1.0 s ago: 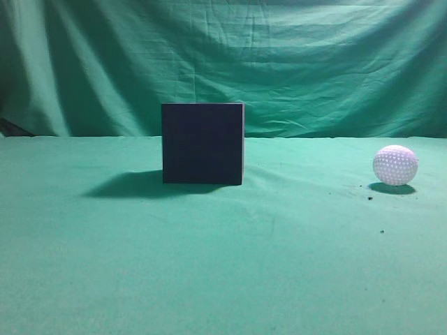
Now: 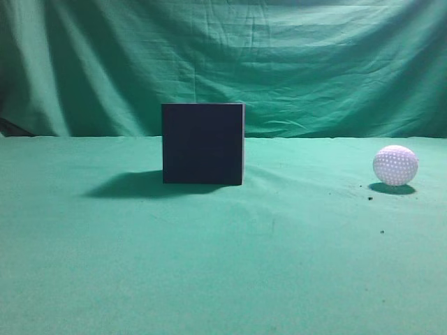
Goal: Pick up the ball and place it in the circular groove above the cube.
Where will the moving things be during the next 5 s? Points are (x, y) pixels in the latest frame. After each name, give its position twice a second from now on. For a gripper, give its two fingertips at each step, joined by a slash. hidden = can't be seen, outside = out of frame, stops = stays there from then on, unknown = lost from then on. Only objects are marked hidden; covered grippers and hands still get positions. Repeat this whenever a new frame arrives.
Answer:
white dimpled ball: (395, 165) (395, 165) (395, 165) (395, 165) (395, 165) (395, 165) (395, 164) (383, 141) (236, 40) (208, 74) (207, 101)
robot's right gripper: outside outside outside outside outside (376, 136)/(423, 131) (361, 181)/(407, 174) (365, 158)/(392, 155) (213, 50)/(238, 52) (187, 91)/(211, 90) (180, 91)/(220, 88)

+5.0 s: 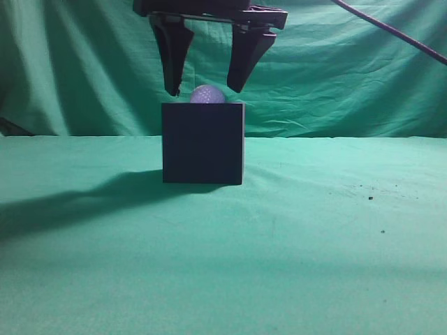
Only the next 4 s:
robot's right gripper: (179, 91)/(221, 88) (212, 53)/(220, 53) outside outside stops

